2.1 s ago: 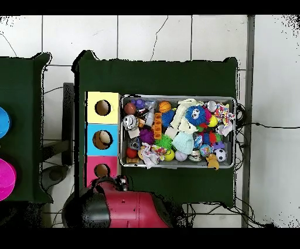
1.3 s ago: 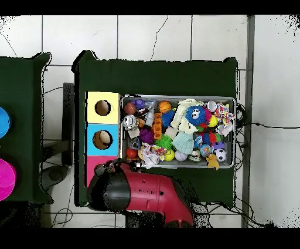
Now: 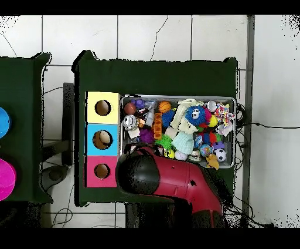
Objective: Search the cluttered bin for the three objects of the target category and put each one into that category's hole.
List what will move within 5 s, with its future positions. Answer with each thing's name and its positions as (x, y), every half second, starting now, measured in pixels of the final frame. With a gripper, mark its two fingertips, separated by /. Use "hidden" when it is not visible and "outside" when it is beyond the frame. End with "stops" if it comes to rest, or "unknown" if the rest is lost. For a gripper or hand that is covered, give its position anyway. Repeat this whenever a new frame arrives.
gripper: (142, 144)/(153, 144) (160, 142)/(171, 143) (181, 141)/(192, 142) (196, 144)/(206, 146) (194, 150)/(204, 150) (192, 149)/(201, 149) (194, 148)/(203, 147) (196, 144)/(205, 143) (202, 141)/(211, 140) (208, 141)/(217, 140) (210, 143)/(219, 143)

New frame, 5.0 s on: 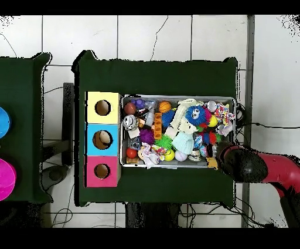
gripper: (210, 143)/(219, 143) (212, 145)/(221, 145) (213, 149)/(222, 148) (212, 150)/(220, 149) (210, 153)/(218, 152) (205, 157)/(213, 155) (203, 159)/(212, 157) (206, 160)/(214, 158) stops

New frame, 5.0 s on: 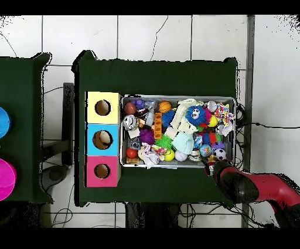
gripper: (207, 160)/(215, 158) (207, 160)/(215, 158) (207, 160)/(215, 158) (207, 159)/(215, 157) (207, 159)/(216, 157) (209, 159)/(218, 158) (211, 157)/(219, 156) (213, 154)/(221, 152) (212, 154)/(221, 152) (216, 155)/(224, 153) (214, 158)/(222, 157)

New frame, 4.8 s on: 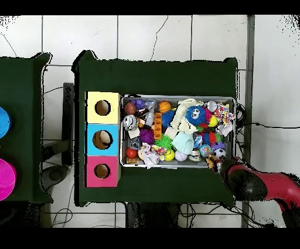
tan plush dog keychain: (212, 162) (212, 162) (211, 162) (210, 161) (209, 161) (209, 161) (209, 161) (210, 161) (204, 157) (195, 151) (188, 146)
gripper: (214, 158)/(223, 156) (214, 157)/(223, 155) (211, 156)/(220, 154) (208, 155)/(217, 153) (206, 158)/(214, 156) (207, 160)/(215, 158) (209, 160)/(213, 159) (211, 160)/(211, 160) (204, 155)/(205, 155) (196, 149)/(196, 149) (190, 144)/(191, 144)

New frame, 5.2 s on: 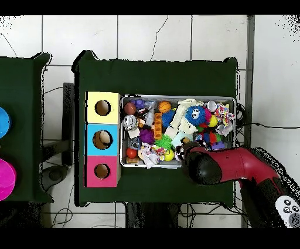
tan plush dog keychain: (186, 143) (175, 140) (167, 141) hidden hidden (134, 163) (124, 166) (119, 167) (115, 169) (112, 172) (109, 173)
gripper: (188, 142)/(189, 142) (178, 138)/(179, 138) (167, 142)/(168, 141) (159, 153)/(160, 152) (151, 157)/(152, 157) (137, 159)/(138, 159) (124, 166)/(125, 166) (121, 166)/(122, 166) (117, 170)/(118, 170) (114, 172)/(115, 172) (111, 173)/(112, 173)

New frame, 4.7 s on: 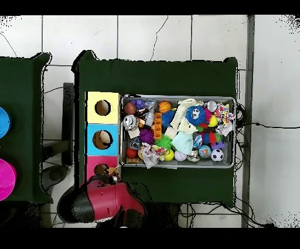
tan plush dog keychain: (112, 172) (107, 174) (104, 175) (103, 173) (102, 171) (100, 170) (98, 169) stops
gripper: (113, 172)/(114, 172) (109, 173)/(110, 173) (105, 175)/(106, 175) (104, 174)/(105, 174) (104, 172)/(105, 172) (102, 171)/(103, 171) (99, 169)/(100, 169) (100, 168)/(101, 168) (102, 168)/(103, 168) (99, 170)/(100, 170) (99, 169)/(100, 169)

